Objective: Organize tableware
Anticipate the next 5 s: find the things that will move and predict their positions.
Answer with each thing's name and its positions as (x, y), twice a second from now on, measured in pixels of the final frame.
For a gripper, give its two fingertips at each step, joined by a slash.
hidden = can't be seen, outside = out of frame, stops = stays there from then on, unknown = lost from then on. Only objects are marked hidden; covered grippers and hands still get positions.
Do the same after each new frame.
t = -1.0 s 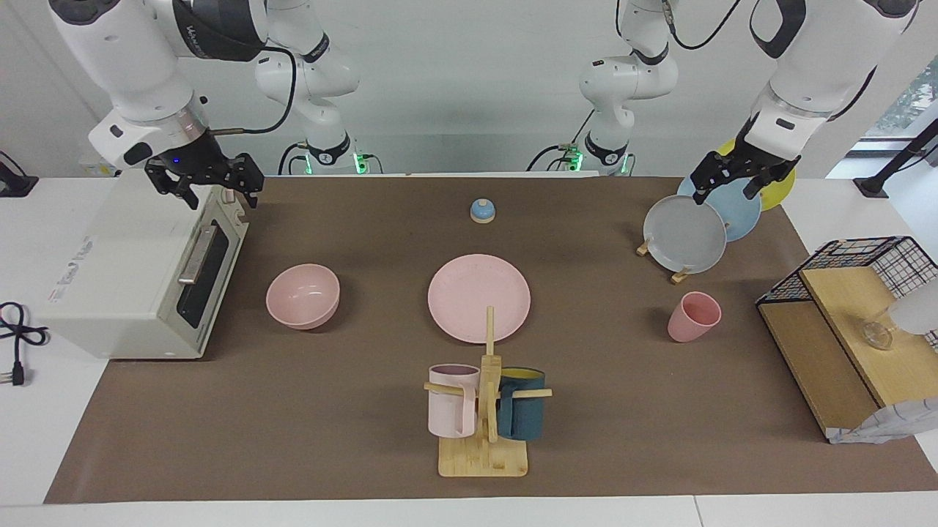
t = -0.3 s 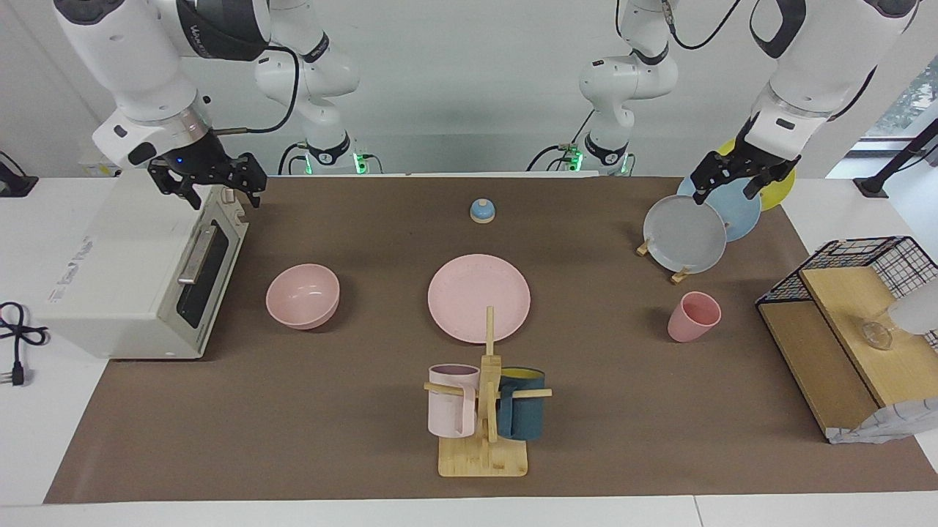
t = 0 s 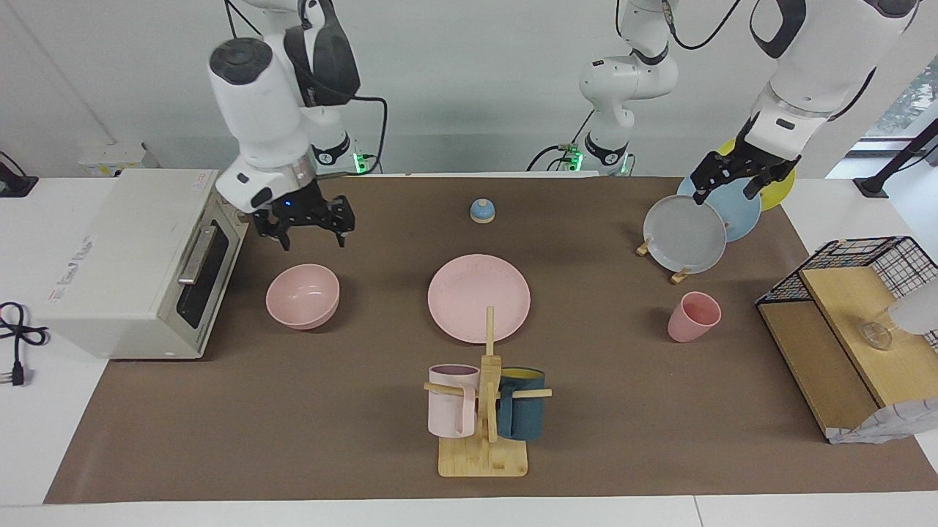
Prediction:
pink bowl: (302, 297) (302, 297) (302, 297) (317, 294) (390, 274) (453, 282) (478, 285) stops
pink cup: (693, 316) (693, 316) (693, 316) (693, 316) (693, 316) (693, 316) (694, 317) (695, 317) (696, 318) (679, 280) (542, 244)
left gripper: (286, 249)/(343, 246) (320, 288)/(369, 284) (327, 296)/(349, 293) (349, 284)/(357, 286) (424, 268)/(431, 269) (485, 279)/(493, 280) (471, 275)/(488, 275) (406, 260)/(438, 261) (341, 245)/(389, 246) (265, 223)/(324, 224) (228, 224)/(286, 227)
right gripper: (698, 202)/(749, 198) (698, 202)/(749, 198) (693, 203)/(745, 199) (691, 219)/(742, 214) (681, 258)/(729, 253) (659, 295)/(706, 291) (657, 311)/(694, 307) (666, 313)/(691, 309) (676, 314)/(688, 311) (660, 277)/(668, 275) (522, 244)/(529, 241)

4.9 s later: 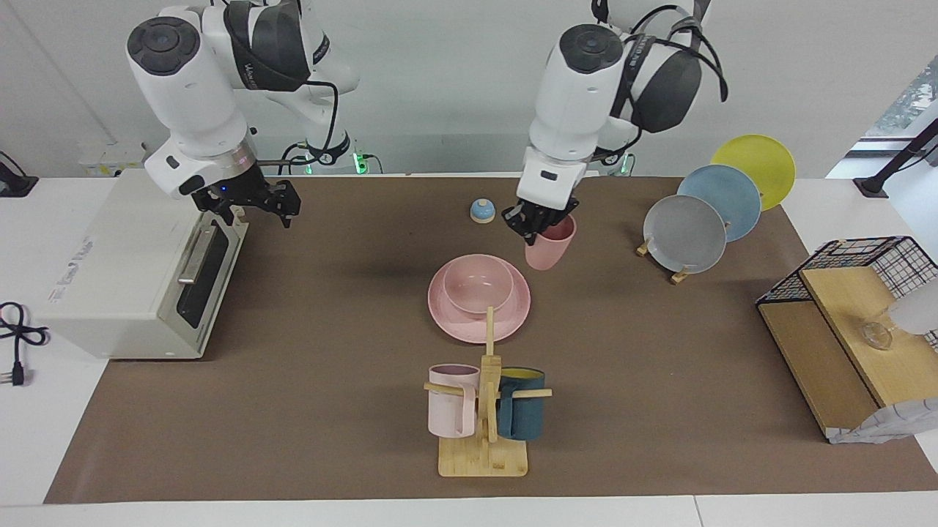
pink cup: (550, 242) (494, 256) (477, 266) (475, 273) stops
left gripper: (230, 224)/(287, 227) (217, 227)/(275, 228) (203, 226)/(262, 226) (203, 224)/(262, 224) (205, 223)/(262, 223) (203, 221)/(261, 221) (192, 219)/(250, 221) stops
right gripper: (529, 242)/(536, 239) (475, 259)/(482, 256) (458, 267)/(465, 264) (456, 273)/(463, 270) (453, 276)/(469, 273) (511, 268)/(552, 252) (635, 221)/(684, 210) (694, 196)/(746, 190) (689, 197)/(740, 192) stops

